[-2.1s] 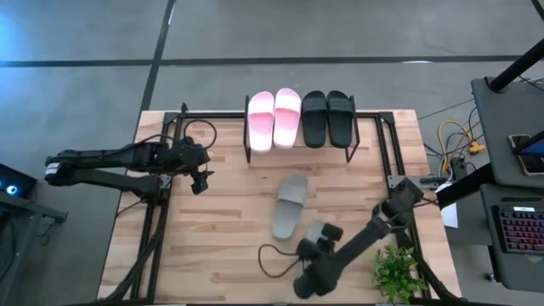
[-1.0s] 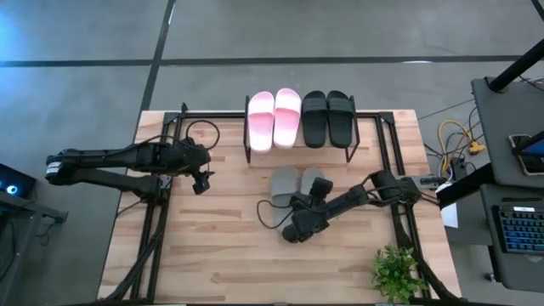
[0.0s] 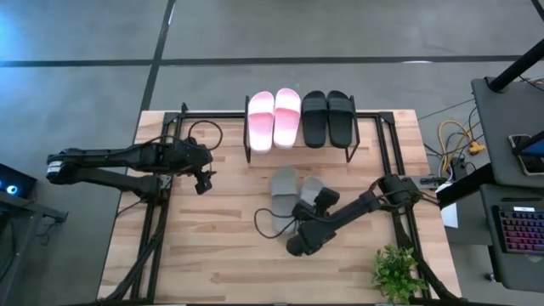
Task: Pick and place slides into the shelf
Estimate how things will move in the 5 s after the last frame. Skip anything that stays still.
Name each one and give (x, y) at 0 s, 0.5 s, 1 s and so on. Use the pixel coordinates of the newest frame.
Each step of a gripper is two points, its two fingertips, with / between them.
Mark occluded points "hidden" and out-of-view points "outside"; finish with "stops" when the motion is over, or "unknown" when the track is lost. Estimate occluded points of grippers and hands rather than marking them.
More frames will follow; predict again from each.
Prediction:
gray slide sandal: (284, 199) (283, 199) (282, 200) (282, 200) (283, 200) (283, 200) (283, 199) (282, 196) (283, 185) (284, 183) (286, 173)
gray slide sandal: (307, 209) (303, 218) (303, 222) (304, 219) (309, 203) (312, 176) (314, 163) stops
robot's right gripper: (315, 201)/(319, 196) (313, 222)/(317, 215) (299, 269)/(305, 264) (287, 268)/(287, 268) (306, 237)/(306, 237) (311, 205)/(311, 205) (315, 208)/(315, 208) (281, 238)/(281, 238) (286, 209)/(286, 209) (274, 231)/(274, 231) (274, 208)/(274, 208)

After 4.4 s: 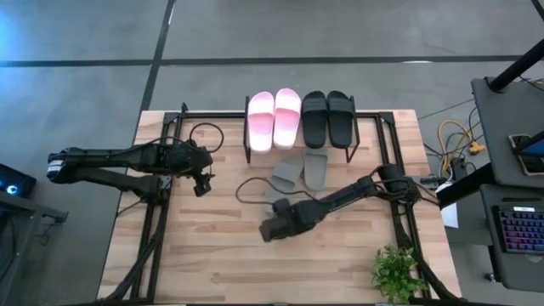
gray slide sandal: (283, 184) (286, 175) (289, 166) (290, 161) (291, 160) (292, 158) (292, 158) (292, 152) (292, 147) stops
gray slide sandal: (315, 161) (315, 161) (315, 161) (315, 158) (315, 154) (315, 150) stops
robot's left gripper: (212, 164)/(215, 174) (212, 164)/(216, 174) (212, 164)/(215, 174) (212, 164)/(215, 174) (212, 164)/(215, 174) (212, 164)/(216, 174) (212, 164)/(216, 174) (212, 162)/(216, 173) (210, 166)/(214, 176) (217, 165)/(222, 175) (223, 167)/(229, 176)
robot's right gripper: (278, 225)/(278, 225) (270, 214)/(270, 214) (290, 190)/(290, 190) (293, 207)/(293, 207) (317, 209)/(317, 209) (317, 184)/(317, 184) (311, 186)/(311, 186) (298, 193)/(298, 193) (298, 173)/(298, 173) (288, 202)/(288, 202) (294, 190)/(294, 190)

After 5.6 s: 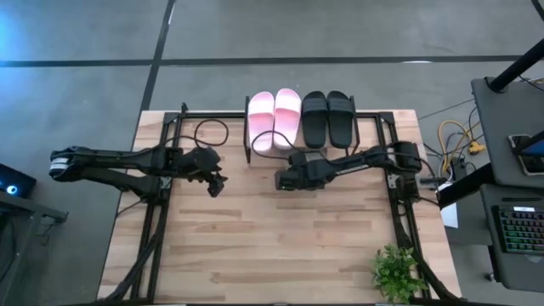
robot's left gripper: (223, 169)/(228, 177) (222, 169)/(228, 178) (222, 169)/(227, 178) (220, 168)/(225, 177) (218, 170)/(223, 179) (219, 170)/(224, 179) (240, 164)/(241, 175) (233, 168)/(232, 179) (242, 168)/(239, 179) (228, 142)/(226, 154) (217, 141)/(215, 153)
robot's right gripper: (294, 170)/(294, 170) (289, 171)/(289, 171) (290, 170)/(290, 170) (317, 185)/(317, 185) (320, 174)/(320, 174) (313, 181)/(313, 181) (319, 196)/(319, 196) (331, 188)/(331, 188) (309, 195)/(309, 195) (364, 169)/(364, 169) (368, 179)/(368, 179)

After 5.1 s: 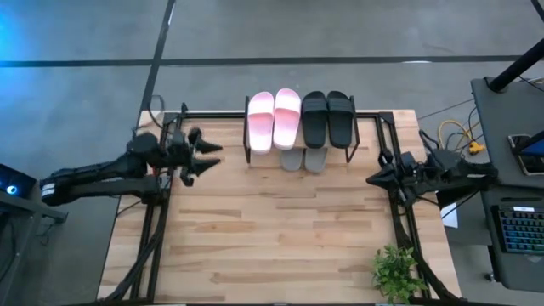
robot's left gripper: (220, 145)/(218, 156) (212, 162)/(210, 172) (214, 161)/(214, 170) (213, 158)/(213, 165) (213, 162)/(211, 172) stops
robot's right gripper: (366, 181)/(366, 180) (360, 177)/(360, 177) (353, 180)/(353, 180) stops

